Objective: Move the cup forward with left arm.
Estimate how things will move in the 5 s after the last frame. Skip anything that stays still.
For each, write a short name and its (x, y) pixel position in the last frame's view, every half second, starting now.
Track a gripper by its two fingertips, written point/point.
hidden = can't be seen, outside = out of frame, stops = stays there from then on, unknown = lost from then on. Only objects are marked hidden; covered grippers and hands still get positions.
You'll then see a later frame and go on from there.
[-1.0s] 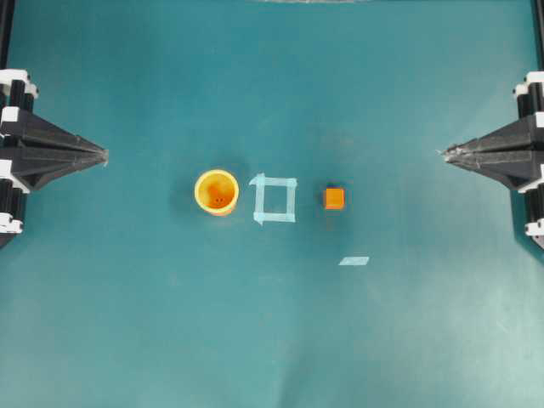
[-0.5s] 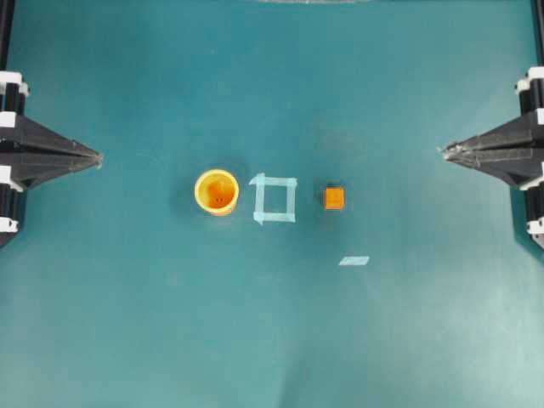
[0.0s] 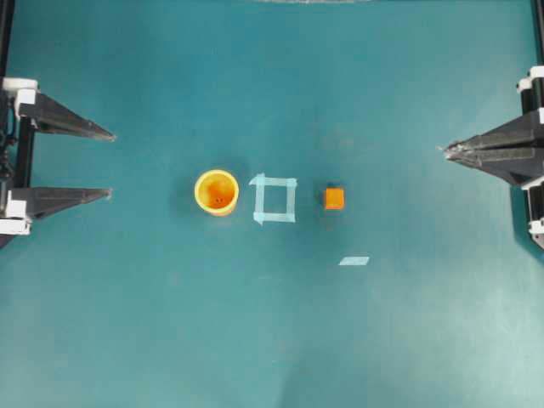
orange plastic cup: (217, 192) (217, 192) (217, 192) (217, 192) (217, 192) (220, 198) (217, 232) (214, 267) (195, 335) (186, 392) (186, 394)
robot's left gripper: (116, 130)/(111, 199) (151, 141)/(149, 202) (182, 152)/(182, 208) (194, 161)/(194, 215) (217, 168)/(217, 220) (232, 166)/(233, 216) (232, 176)/(232, 219) (232, 234)/(222, 279) (217, 312)/(196, 356) (211, 376)/outside (210, 380)/outside
robot's right gripper: (458, 166)/(456, 143) (465, 164)/(463, 141) (468, 163)/(466, 140) (476, 159)/(474, 135) stops

